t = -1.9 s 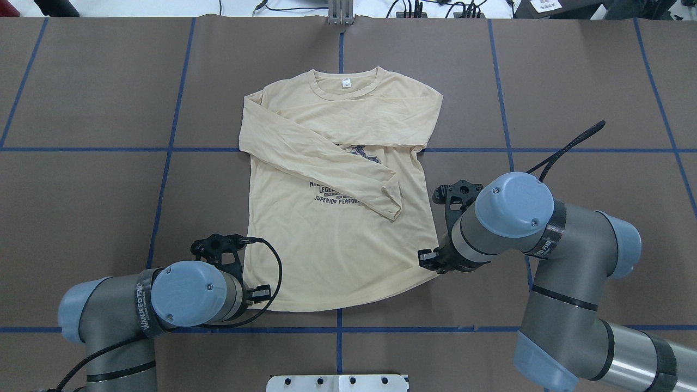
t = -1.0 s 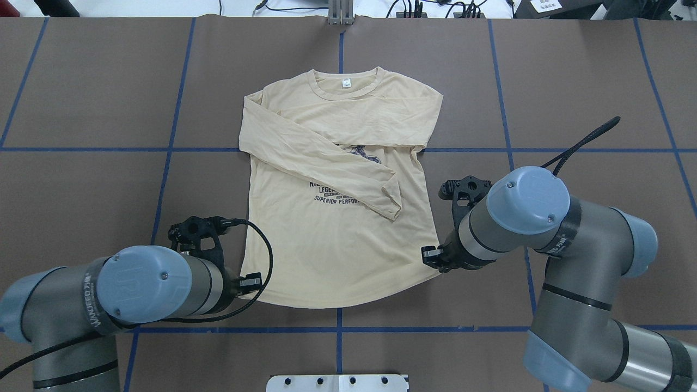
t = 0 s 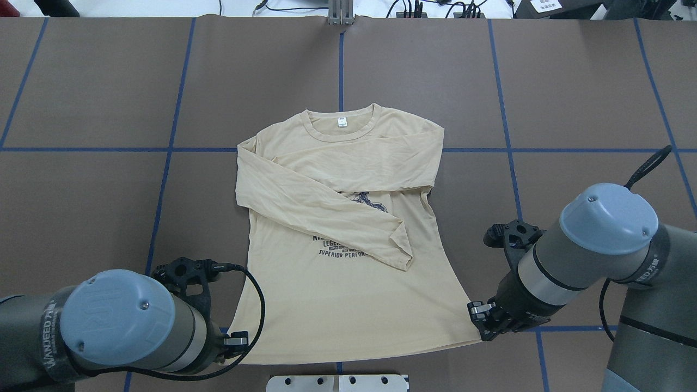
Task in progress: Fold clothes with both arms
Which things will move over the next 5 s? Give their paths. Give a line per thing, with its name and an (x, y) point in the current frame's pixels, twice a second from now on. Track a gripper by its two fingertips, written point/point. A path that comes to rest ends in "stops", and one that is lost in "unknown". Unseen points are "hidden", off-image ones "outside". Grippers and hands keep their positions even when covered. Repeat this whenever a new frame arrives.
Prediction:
cream long-sleeve shirt: (345, 238) (341, 211) (343, 183) (341, 176) stops
robot's left gripper: (221, 355)/(222, 355) (220, 299)/(221, 299) (224, 184)/(224, 184) (234, 136)/(234, 135) (236, 130)/(237, 130) (243, 131)/(243, 131) (239, 134)/(239, 134) (238, 134)/(239, 134) (237, 132)/(238, 132) (244, 128)/(244, 128) (237, 129)/(251, 126)
robot's right gripper: (483, 335)/(484, 335) (474, 266)/(475, 266) (460, 167)/(461, 167) (439, 131)/(440, 132) (436, 131)/(437, 131) (428, 126)/(429, 126) (432, 123)/(433, 124) (435, 123)/(435, 123) (436, 124)/(436, 124) (429, 123)/(429, 123) (423, 120)/(439, 124)

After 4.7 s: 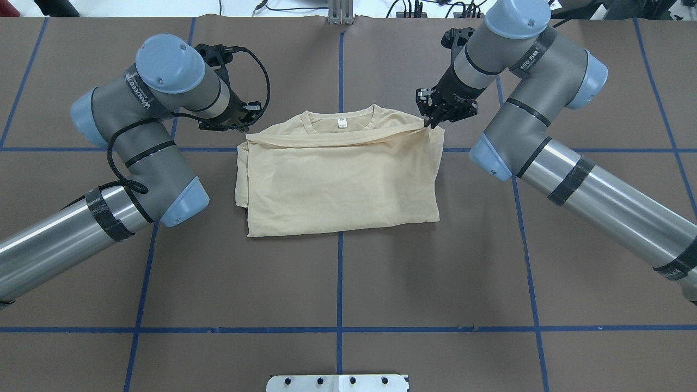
cream long-sleeve shirt: (340, 174) (340, 174) (340, 174) (340, 174) (340, 174) (340, 174) (342, 175) (362, 189) (396, 219) (418, 258) (430, 281)
robot's left gripper: (243, 128)/(245, 128) (229, 128)/(256, 122) (220, 127)/(259, 118) (221, 124)/(261, 116) stops
robot's right gripper: (426, 124)/(431, 125) (417, 117)/(447, 123) (419, 145)/(456, 155) (419, 194)/(455, 204) (416, 209)/(449, 217) (421, 218)/(436, 221) (433, 223)/(433, 223) (455, 241)/(456, 241) (496, 286)/(496, 286) (500, 353)/(501, 354) outside

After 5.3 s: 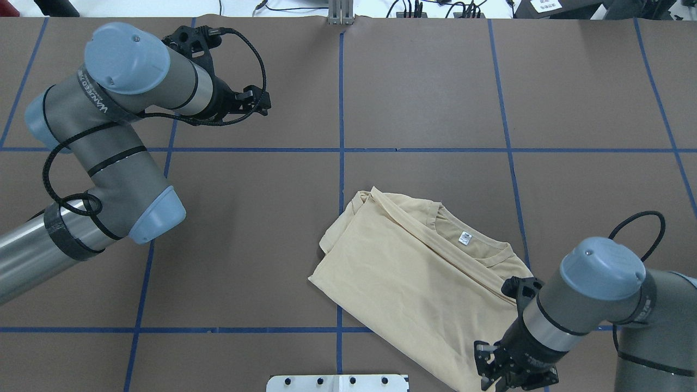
robot's left gripper: (223, 121)/(264, 112) (255, 179)/(296, 170) (289, 268)/(329, 249) (296, 294)/(332, 277) (299, 282)/(333, 267) (300, 277)/(329, 264) (302, 278)/(329, 265) (306, 277)/(330, 266) (306, 278)/(330, 267) (309, 277)/(329, 269) (320, 273)/(320, 273)
robot's right gripper: (486, 389)/(493, 391) (459, 268)/(498, 286) (456, 193)/(494, 208) (458, 182)/(496, 194) (459, 181)/(496, 192) (459, 180)/(497, 192) stops

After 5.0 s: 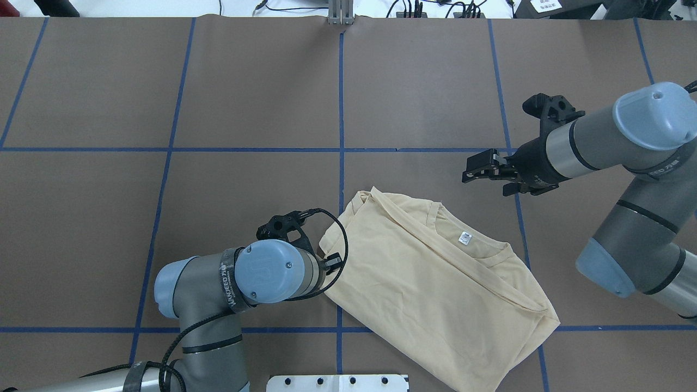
cream long-sleeve shirt: (432, 286) (432, 286) (420, 278) (399, 262) (384, 244) (371, 226) (358, 208) (353, 200) stops
robot's left gripper: (320, 273)/(320, 273) (322, 273)/(323, 273) (307, 235)/(307, 234) (294, 200)/(295, 200) (305, 161)/(305, 161) (302, 121)/(302, 120) (304, 102)/(304, 102) (291, 101)/(315, 91) (247, 120)/(283, 107) (213, 134)/(251, 122) (209, 137)/(248, 125)
robot's right gripper: (464, 179)/(502, 190) (465, 178)/(503, 190) (469, 173)/(506, 185) (472, 169)/(510, 182) (473, 169)/(510, 182) (474, 169)/(510, 181) (474, 168)/(511, 181) (472, 173)/(509, 181) (439, 187)/(477, 190) (393, 214)/(434, 207) (377, 251)/(409, 240)

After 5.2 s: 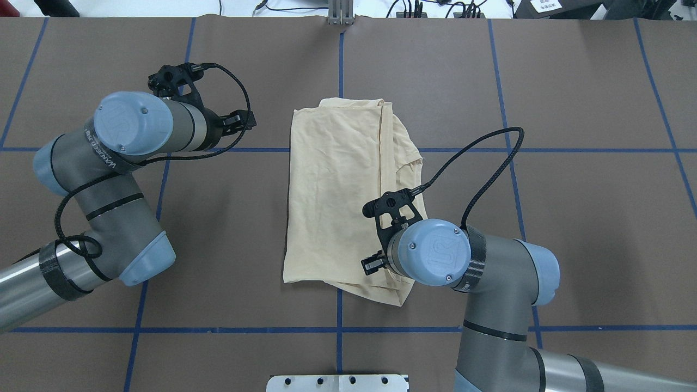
robot's right gripper: (377, 258)/(407, 246) (384, 263)/(399, 256) (382, 268)/(396, 262) (385, 269)/(394, 265) (393, 264)/(393, 264) (404, 263)/(404, 263) (410, 271)/(410, 271) (409, 276)/(410, 275) (399, 264)/(426, 255) (403, 232)/(442, 217) (399, 211)/(435, 195)

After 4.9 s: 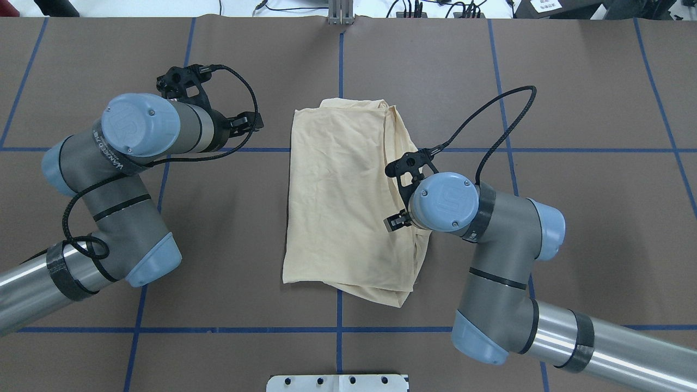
robot's left gripper: (217, 138)/(255, 126) (216, 139)/(255, 127) (216, 139)/(254, 127) (217, 138)/(255, 126) (217, 138)/(256, 126) (226, 132)/(265, 120) (234, 124)/(274, 111) (235, 122)/(275, 108) (237, 122)/(277, 109) (239, 123)/(279, 109) (259, 155)/(299, 141)
robot's right gripper: (399, 217)/(436, 201) (395, 194)/(431, 179) (394, 187)/(429, 172) (414, 175)/(448, 159) (423, 155)/(458, 139) (401, 138)/(436, 123) (394, 136)/(428, 124) (389, 139)/(423, 127) (401, 142)/(435, 129) (418, 129)/(451, 118) (428, 128)/(465, 119)

